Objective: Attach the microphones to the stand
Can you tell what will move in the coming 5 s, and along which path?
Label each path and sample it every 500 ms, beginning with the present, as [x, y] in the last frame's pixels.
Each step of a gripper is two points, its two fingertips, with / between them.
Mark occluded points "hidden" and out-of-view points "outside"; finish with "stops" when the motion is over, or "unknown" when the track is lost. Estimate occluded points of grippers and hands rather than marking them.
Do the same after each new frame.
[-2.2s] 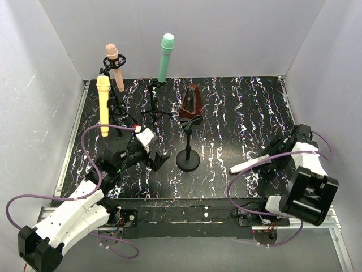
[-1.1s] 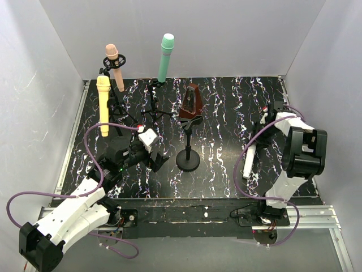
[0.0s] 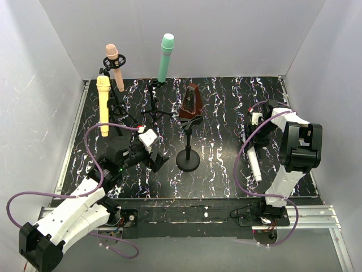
white microphone: [252, 156] [253, 156] [251, 141] [247, 126] [231, 117] [217, 109] [208, 107] [204, 107] [204, 110] [198, 113] [195, 113]
robot's left gripper: [157, 141]/[169, 157] [157, 141]/[169, 157] [153, 137]/[167, 154] [157, 133]/[169, 151] [164, 128]/[174, 148] [178, 119]/[185, 141] [183, 112]/[191, 134] [185, 115]/[193, 132] [188, 122]/[190, 126] [189, 123]/[191, 128] [188, 124]/[190, 129]
robot's right gripper: [246, 150]/[255, 150] [246, 151]/[254, 150] [245, 147]/[252, 146] [241, 118]/[247, 112] [226, 118]/[227, 109] [211, 112]/[210, 102] [201, 112]/[200, 102] [198, 111]/[198, 102] [198, 114]/[197, 105] [191, 119]/[190, 110] [187, 119]/[186, 110]

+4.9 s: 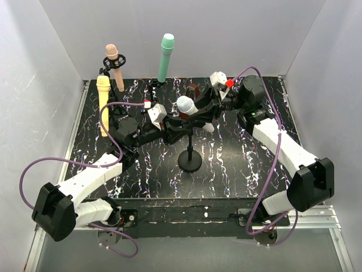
robot's left gripper: [188, 124]/[190, 129] [184, 119]/[192, 133] [182, 120]/[191, 137] [184, 117]/[193, 136] [188, 120]/[193, 131] [191, 123]/[193, 129] [189, 124]/[192, 129] [187, 121]/[195, 137] [170, 125]/[180, 143] [166, 141]/[178, 154] [180, 158]/[192, 174]
robot's right gripper: [187, 119]/[186, 110] [193, 120]/[191, 106] [204, 122]/[202, 104] [211, 133]/[209, 115] [206, 137]/[205, 123] [201, 135]/[201, 128] [198, 135]/[197, 128] [201, 143]/[201, 127] [220, 148]/[224, 132] [227, 158]/[236, 147] [230, 157]/[238, 145]

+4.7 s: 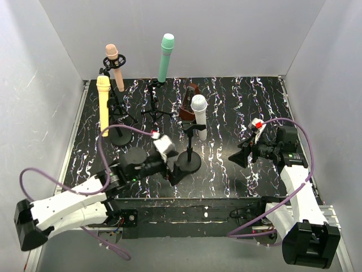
white microphone: [200, 116] [200, 116] [200, 116] [200, 116] [192, 109] [167, 93] [166, 93] [165, 95] stops
black round-base microphone stand: [190, 148] [190, 148] [190, 148] [190, 147] [183, 142] [161, 129] stops
robot's left gripper: [180, 154]/[191, 171] [182, 153]/[195, 168] [178, 147]/[193, 160] [182, 137]/[196, 146] [189, 133]/[189, 133] [164, 118]/[165, 118] [164, 117]/[168, 119] [148, 119]/[166, 126] [147, 133]/[163, 143] [152, 150]/[164, 163] [150, 151]/[163, 164]
robot's right gripper: [229, 157]/[237, 146] [230, 157]/[239, 145] [230, 157]/[239, 145] [230, 158]/[239, 146] [230, 158]/[239, 146] [230, 158]/[239, 146] [230, 158]/[239, 146] [230, 159]/[239, 146] [233, 157]/[243, 145] [238, 152]/[250, 142] [241, 149]/[254, 141]

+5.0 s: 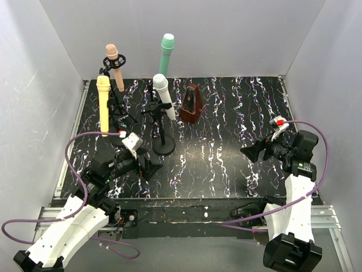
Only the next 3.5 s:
robot's right gripper: [241, 148]/[254, 141] [243, 145]/[257, 139] [245, 140]/[259, 137] [248, 136]/[261, 137] stops

